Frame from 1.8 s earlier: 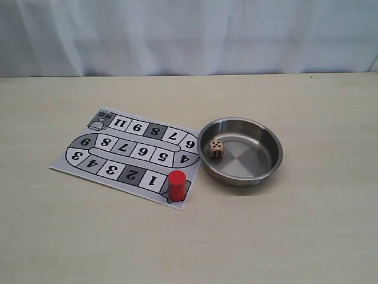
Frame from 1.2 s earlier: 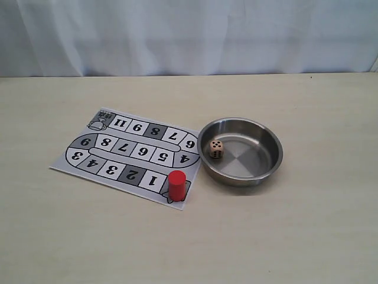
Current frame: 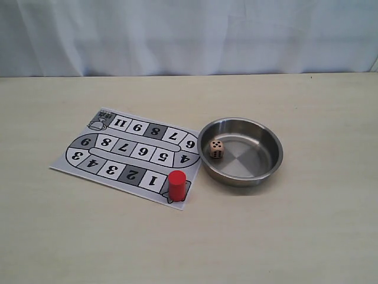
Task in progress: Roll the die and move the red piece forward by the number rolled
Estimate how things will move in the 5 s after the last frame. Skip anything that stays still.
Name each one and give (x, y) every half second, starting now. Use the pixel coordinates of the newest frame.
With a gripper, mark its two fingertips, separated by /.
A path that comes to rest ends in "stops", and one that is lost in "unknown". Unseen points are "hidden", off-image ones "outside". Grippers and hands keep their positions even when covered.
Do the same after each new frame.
wooden die: (216, 149) (216, 149) (216, 149) (216, 149) (216, 149) (216, 149) hidden hidden hidden hidden (166, 140)
robot's right gripper: outside (307, 115)/(330, 107) (258, 122)/(272, 116) (220, 133)/(241, 124) (209, 142)/(231, 135) (207, 148)/(229, 142) (211, 150)/(225, 147) (211, 127)/(226, 123) (245, 93)/(259, 90) (221, 95)/(236, 97) (212, 96)/(239, 98)

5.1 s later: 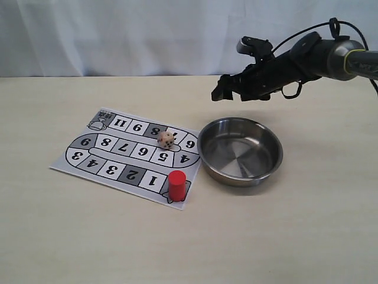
wooden die: (166, 140) (163, 145) (160, 149) (158, 153) stops
robot's right gripper: (214, 96)/(241, 98) (225, 86)/(234, 87) (214, 96)/(216, 96) (170, 128)/(172, 128) (168, 152)/(169, 151) (171, 163)/(173, 162) (171, 163)/(173, 161) (172, 161)/(173, 160) (181, 153)/(183, 152) (184, 159)/(191, 154) (163, 171)/(191, 153)

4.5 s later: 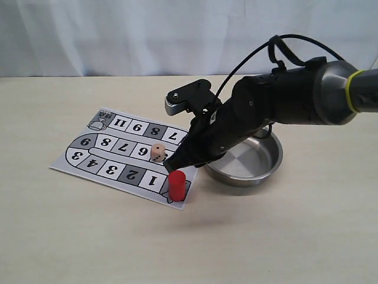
red cylindrical game piece: (177, 186) (177, 186) (177, 186) (177, 186) (162, 170) hidden (150, 170) (151, 175) stops
robot's right gripper: (184, 159)/(191, 154) (163, 171)/(191, 153) (161, 184)/(187, 165) (163, 192)/(187, 175) (153, 175)/(169, 164) (139, 164)/(156, 153) (139, 174)/(155, 163) (137, 184)/(159, 168) (141, 161)/(171, 148) (220, 120)/(222, 120) (288, 120)/(290, 120)

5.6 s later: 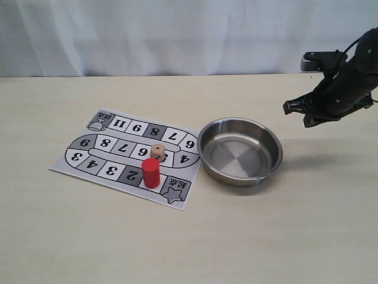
robot's right gripper: (307, 124)/(309, 124) (322, 111)/(324, 111) (354, 106)/(357, 106) outside outside outside outside outside outside outside outside

